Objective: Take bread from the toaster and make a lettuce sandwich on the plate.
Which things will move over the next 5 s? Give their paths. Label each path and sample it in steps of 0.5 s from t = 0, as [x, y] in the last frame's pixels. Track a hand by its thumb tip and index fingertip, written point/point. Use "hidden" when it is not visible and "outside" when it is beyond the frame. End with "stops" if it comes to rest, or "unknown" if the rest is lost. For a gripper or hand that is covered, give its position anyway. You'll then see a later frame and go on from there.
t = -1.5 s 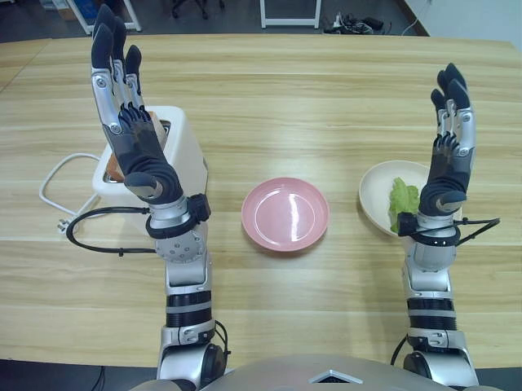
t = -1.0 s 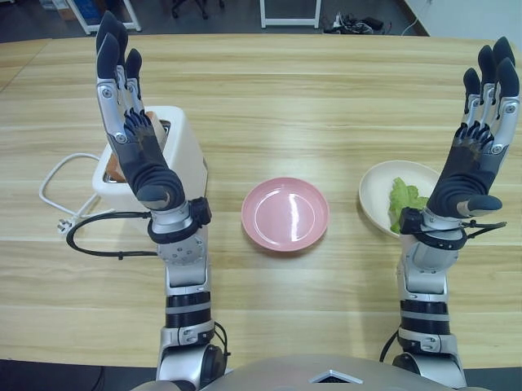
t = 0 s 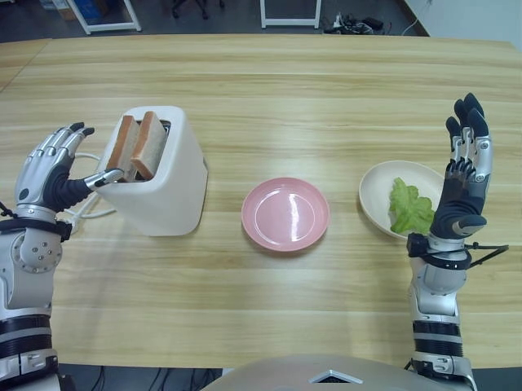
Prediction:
slice of bread: [124, 151] [124, 151] [123, 151] [124, 150] [130, 142] [130, 132] [145, 140] [213, 162] [281, 184] [304, 199] [298, 211]
slice of bread: [149, 147] [149, 147] [148, 148] [148, 148] [158, 146] [164, 145] [155, 144] stops
left robot hand: [121, 173]/[93, 130] [122, 170]/[99, 136] [124, 167]/[105, 143] [126, 163]/[110, 146] [128, 147]/[114, 135] [122, 131]/[109, 121] [136, 136]/[126, 126] [206, 162]/[201, 149] [276, 188]/[276, 173] [299, 212]/[308, 185] [290, 234]/[311, 188]
right robot hand: [485, 222]/[474, 110] [487, 223]/[477, 112] [489, 225]/[480, 115] [492, 226]/[484, 116] [493, 226]/[485, 117] [491, 226]/[483, 119] [488, 223]/[481, 117] [484, 214]/[477, 112] [480, 206]/[474, 108] [480, 205]/[474, 108] [484, 211]/[478, 112]

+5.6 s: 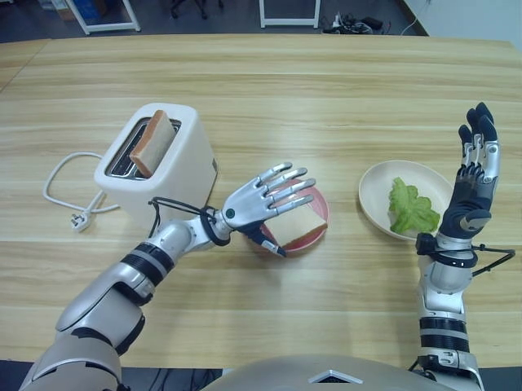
green lettuce leaf: [412, 208] [412, 208] [412, 208] [412, 208] [412, 207] [412, 206] [416, 205] [416, 200] [410, 194] [388, 180] [334, 159]
cream plate: [409, 200] [409, 200] [409, 200] [409, 200] [409, 200] [409, 200] [413, 196] [426, 195] stops
left robot hand: [285, 255]/[312, 198] [268, 286]/[300, 236] [263, 276]/[290, 225] [242, 242]/[245, 150] [201, 216]/[172, 62] [184, 224]/[153, 57] [188, 224]/[155, 57] [190, 223]/[159, 57] [192, 219]/[163, 54] [201, 213]/[172, 49] [210, 208]/[184, 45]
right robot hand: [489, 215]/[484, 116] [485, 213]/[478, 118] [481, 213]/[478, 121] [459, 216]/[466, 142] [427, 222]/[435, 177] [420, 229]/[422, 186] [420, 231]/[420, 200] [429, 219]/[423, 206] [425, 209]/[422, 196] [406, 192]/[402, 172] [357, 172]/[350, 147]

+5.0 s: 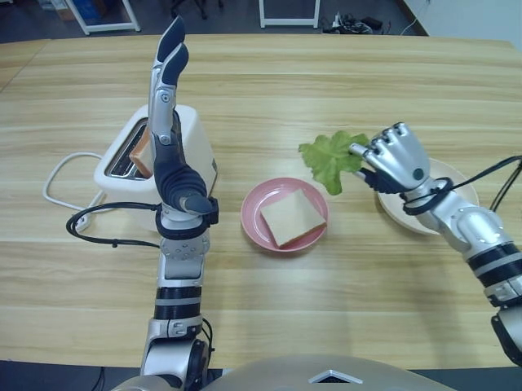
slice of bread: [153, 144] [153, 144] [153, 144] [153, 144] [154, 144] [155, 143] [154, 143] [156, 139] [165, 132] [211, 134] [310, 182]
green lettuce leaf: [334, 159] [303, 206] [288, 217] [290, 214] stops
left robot hand: [210, 208]/[184, 45] [212, 210]/[188, 50] [209, 211]/[186, 50] [203, 212]/[176, 48] [174, 190]/[139, 65] [154, 164]/[118, 109] [168, 165]/[142, 130] [155, 146]/[138, 131] [158, 129]/[143, 116] [202, 130]/[190, 112] [300, 191]/[304, 172]
right robot hand: [357, 172]/[350, 147] [322, 226]/[312, 207] [303, 234]/[294, 217] [311, 232]/[298, 202] [336, 233]/[332, 172] [395, 215]/[432, 124] [430, 214]/[495, 98] [419, 218]/[474, 110] [415, 217]/[467, 114] [405, 216]/[446, 122] [370, 210]/[381, 136]

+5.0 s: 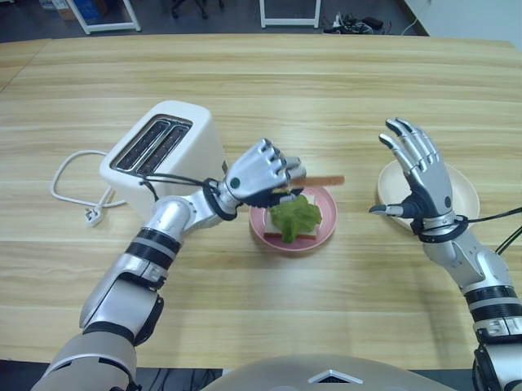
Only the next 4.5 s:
slice of bread: [290, 216] [290, 216] [291, 215] [292, 213] [290, 214] [289, 215] [289, 215] [288, 202] [289, 191] [289, 191]
slice of bread: [310, 182] [305, 196] [298, 208] [289, 210] [288, 212] [288, 214] [288, 214] [287, 199] [288, 187] [288, 187]
green lettuce leaf: [293, 214] [293, 214] [293, 214] [292, 211] [291, 210] [290, 212] [290, 212] [289, 198] [290, 187] [290, 187]
pink plate: [293, 214] [293, 214] [293, 213] [294, 210] [293, 210] [291, 212] [291, 212] [290, 198] [290, 186] [290, 186]
left robot hand: [300, 191]/[304, 172] [295, 209]/[301, 194] [290, 223]/[297, 213] [284, 231]/[295, 212] [261, 246]/[282, 180] [219, 253]/[243, 178] [249, 278]/[256, 266] [262, 242]/[266, 229] [231, 226]/[221, 144] [184, 226]/[155, 39]
right robot hand: [370, 210]/[381, 136] [348, 232]/[342, 172] [328, 253]/[308, 204] [324, 266]/[298, 220] [337, 260]/[309, 213] [400, 246]/[366, 170] [341, 269]/[334, 254] [318, 241]/[314, 228] [384, 226]/[389, 151] [484, 226]/[501, 59]

